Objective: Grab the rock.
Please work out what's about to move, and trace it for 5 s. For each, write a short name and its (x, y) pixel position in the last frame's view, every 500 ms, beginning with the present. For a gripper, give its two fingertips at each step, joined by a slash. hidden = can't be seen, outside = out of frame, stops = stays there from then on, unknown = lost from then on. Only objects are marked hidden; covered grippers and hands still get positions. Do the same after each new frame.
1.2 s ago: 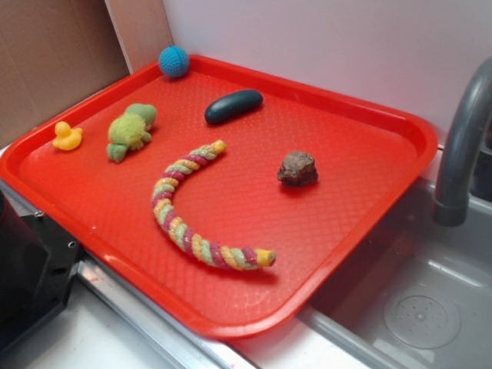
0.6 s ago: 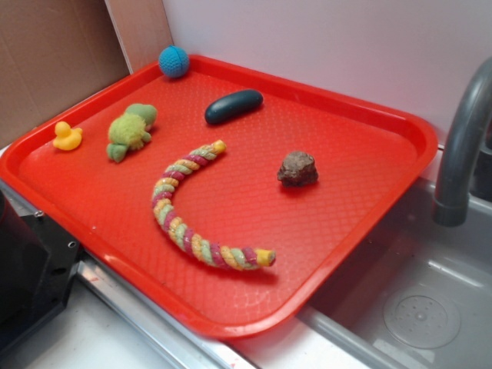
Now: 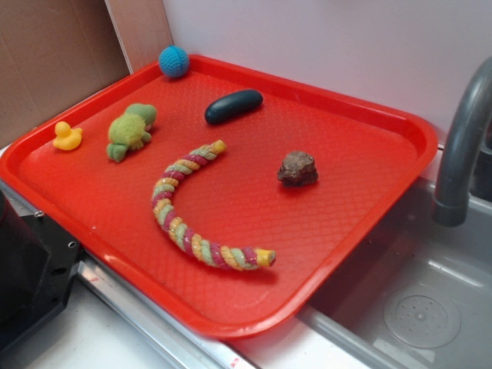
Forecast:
brown rock: (298, 169) (298, 169) (298, 169) (298, 169) (298, 169) (298, 169) (298, 169) (298, 169) (302, 173) (266, 137) (244, 116)
black robot gripper: outside outside outside (248, 91)/(297, 130) (248, 108)/(297, 141) (246, 111)/(296, 146) (276, 125)/(327, 164) (279, 148)/(327, 189) (286, 170)/(327, 208) (247, 137)/(289, 168) (223, 118)/(265, 144)

